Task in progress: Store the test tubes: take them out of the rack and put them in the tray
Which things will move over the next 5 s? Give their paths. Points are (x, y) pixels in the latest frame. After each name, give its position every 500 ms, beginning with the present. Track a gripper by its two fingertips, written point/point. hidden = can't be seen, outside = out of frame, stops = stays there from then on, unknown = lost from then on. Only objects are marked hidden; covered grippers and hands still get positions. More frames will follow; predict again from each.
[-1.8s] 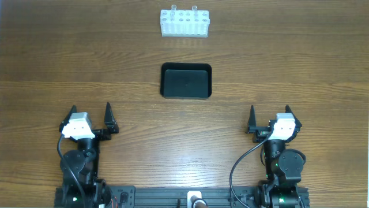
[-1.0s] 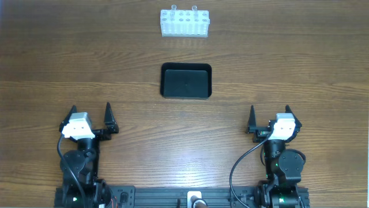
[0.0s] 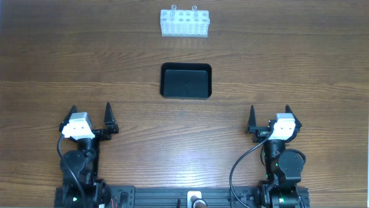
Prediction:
robot's left gripper: (77, 106)/(108, 103) (77, 106)/(108, 103) (79, 64)/(114, 64) (134, 12)/(160, 17) (162, 4)/(189, 8) (161, 5)/(187, 8) (163, 7)/(188, 9) (169, 11)/(184, 13) (174, 13)/(179, 13) (175, 11)/(177, 11) (174, 10)/(177, 10)

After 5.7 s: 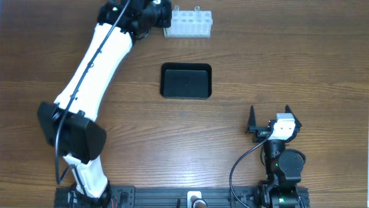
clear glass test tube: (165, 26) (168, 56) (171, 77) (171, 80) (172, 82) (172, 83) (172, 83) (170, 83) stops
robot's left gripper: (164, 8)/(167, 8) (166, 48)/(169, 48) (172, 62)/(175, 62) (173, 67)/(176, 67) (175, 67)/(178, 67) (175, 68)/(179, 68) (174, 66)/(180, 66) (148, 24)/(180, 26) (140, 7)/(174, 8) outside (162, 10)/(188, 11)

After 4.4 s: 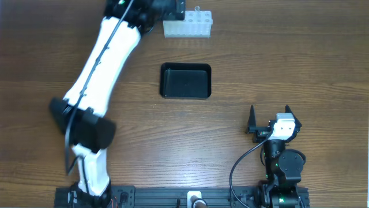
clear glass test tube: (176, 16) (176, 16) (176, 16) (176, 16) (176, 16) (176, 16) (176, 15) (173, 9) (168, 20) (174, 53) (176, 74)
robot's left gripper: (151, 1)/(182, 1) (162, 6)/(188, 8) (165, 7)/(190, 8) (165, 3)/(189, 4) (171, 6)/(183, 7) (175, 7)/(179, 7) (176, 7)/(178, 7) outside (170, 2)/(173, 2) (179, 48)/(181, 48) (180, 60)/(183, 61)

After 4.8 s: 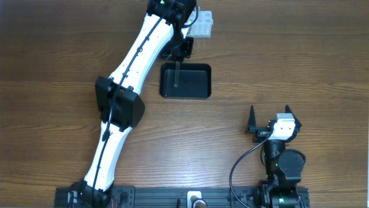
clear glass test tube: (177, 72) (175, 75) (173, 78) (173, 80) stops
robot's left gripper: (180, 59)/(183, 60) (180, 65)/(183, 66) (174, 66)/(176, 66) (175, 67)/(178, 67) (174, 70)/(182, 70) (174, 49)/(189, 50) (146, 23)/(177, 21) (123, 55)/(155, 52) (79, 76)/(107, 71) (69, 99)/(98, 95) (75, 107)/(105, 102)

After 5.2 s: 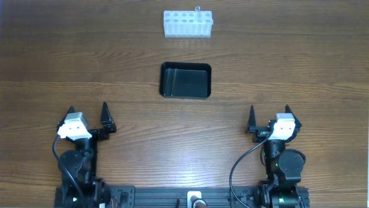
robot's right gripper: (253, 106)/(285, 105) (253, 106)/(285, 105) (253, 106)/(285, 105) (255, 108)/(286, 109) (280, 97)/(321, 100) (249, 50)/(286, 44) (215, 26)/(248, 18) (202, 10)/(232, 5) (192, 10)/(218, 8) (191, 14)/(212, 13) (194, 17)/(206, 16)

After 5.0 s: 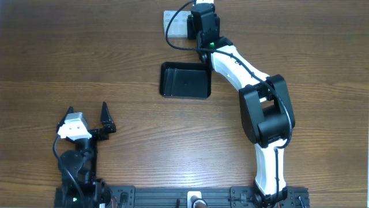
robot's right gripper: (194, 17)/(206, 16) (199, 17)/(205, 17) (201, 17)/(203, 17) (198, 18)/(199, 18) (199, 18)/(199, 18) (195, 16)/(203, 16) (198, 15)/(208, 14) (199, 15)/(207, 14) (201, 15)/(205, 15) (202, 15)/(205, 15) (203, 13)/(205, 13)

